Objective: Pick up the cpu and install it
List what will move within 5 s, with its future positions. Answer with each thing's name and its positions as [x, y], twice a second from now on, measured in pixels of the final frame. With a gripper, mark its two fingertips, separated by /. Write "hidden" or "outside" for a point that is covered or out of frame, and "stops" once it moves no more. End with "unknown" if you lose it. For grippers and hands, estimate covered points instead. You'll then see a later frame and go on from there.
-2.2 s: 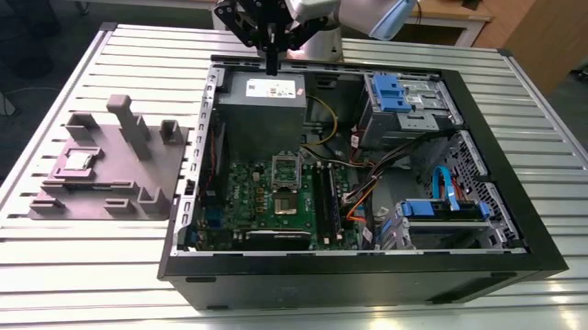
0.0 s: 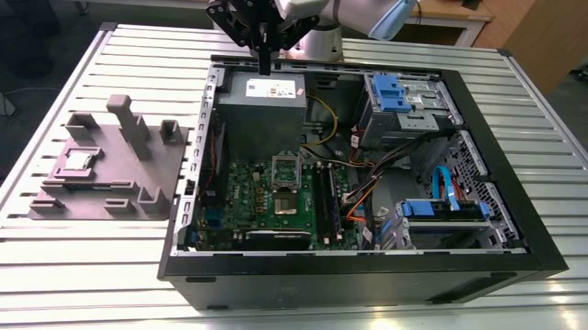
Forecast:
gripper: [266, 73]/[265, 73] [264, 73]/[264, 73] [256, 74]/[256, 74] [250, 73]/[250, 73] [245, 73]/[245, 73] [243, 73]/[243, 73] [241, 73]/[241, 73] [240, 73]/[240, 73] [237, 73]/[237, 73] stops

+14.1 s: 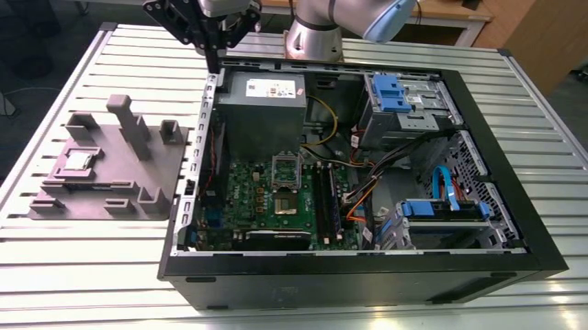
gripper: [216, 73]/[216, 73] [215, 73]/[215, 73] [214, 73]/[214, 73] [213, 73]/[213, 73] [212, 73]/[212, 73] [210, 73]/[210, 73] [209, 73]/[209, 73] [208, 73]/[207, 73] stops

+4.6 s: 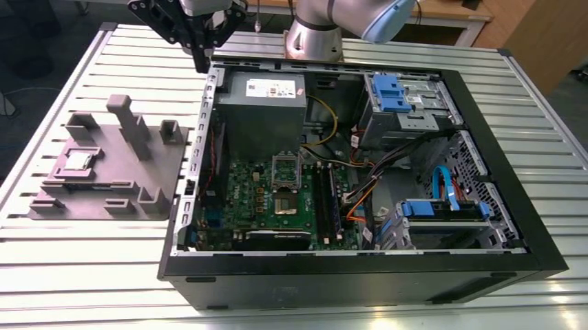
gripper: [204, 73]/[204, 73] [203, 73]/[203, 73] [202, 72]/[201, 72] [200, 72]/[200, 72] [198, 72]/[198, 72] [197, 72]/[197, 72] [195, 72]/[195, 72] [194, 72]/[194, 72] [192, 72]/[192, 72] stops

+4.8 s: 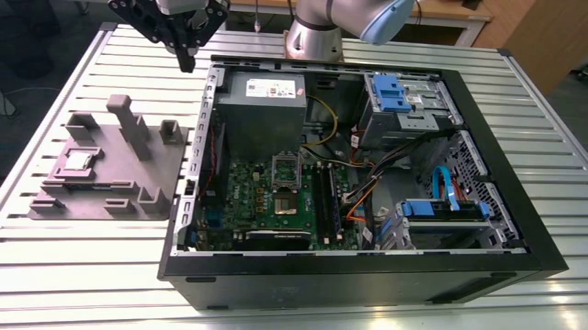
gripper: [189, 72]/[189, 72] [187, 72]/[187, 72] [186, 72]/[186, 72] [184, 72]/[184, 72] [182, 72]/[182, 72] [180, 72]/[180, 72] [178, 72]/[178, 72] [176, 72]/[176, 72] [174, 72]/[174, 72] stops

